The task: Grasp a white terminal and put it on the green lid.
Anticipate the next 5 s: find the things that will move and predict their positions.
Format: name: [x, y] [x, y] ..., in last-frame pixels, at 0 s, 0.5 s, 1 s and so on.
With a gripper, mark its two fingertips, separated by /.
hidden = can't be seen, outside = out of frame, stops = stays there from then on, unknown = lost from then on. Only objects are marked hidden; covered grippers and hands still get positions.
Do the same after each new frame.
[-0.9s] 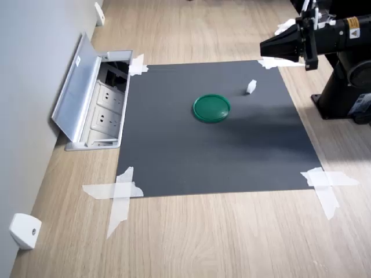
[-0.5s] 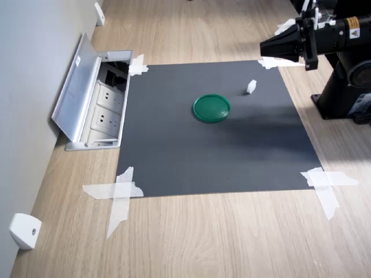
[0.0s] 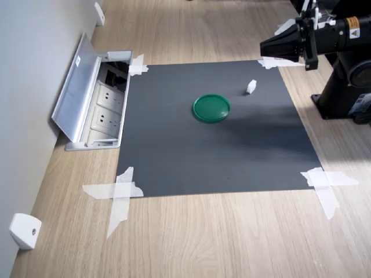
gripper: [263, 52]/[263, 52] [263, 52]/[263, 52] [265, 38]/[265, 38] [262, 29]/[262, 29] [273, 42]/[273, 42] [281, 62]/[278, 58] [285, 69]/[269, 52] [264, 76]/[253, 59] [263, 88]/[252, 73] [258, 92]/[247, 76] [255, 90]/[249, 82]

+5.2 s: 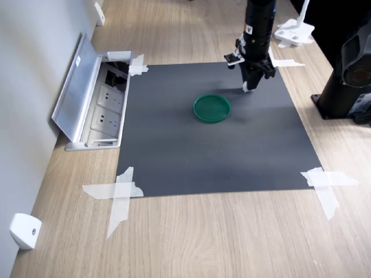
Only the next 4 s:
white terminal: [248, 86] [241, 76] [228, 86] [216, 96] [212, 102] [214, 104] stops
gripper: [251, 88]/[248, 84] [243, 79]/[241, 76] [218, 90]/[216, 87] [215, 100]/[212, 97] [217, 105]/[205, 92] [190, 79]/[190, 78] [203, 21]/[203, 21] [259, 26]/[259, 26] [267, 33]/[267, 33]

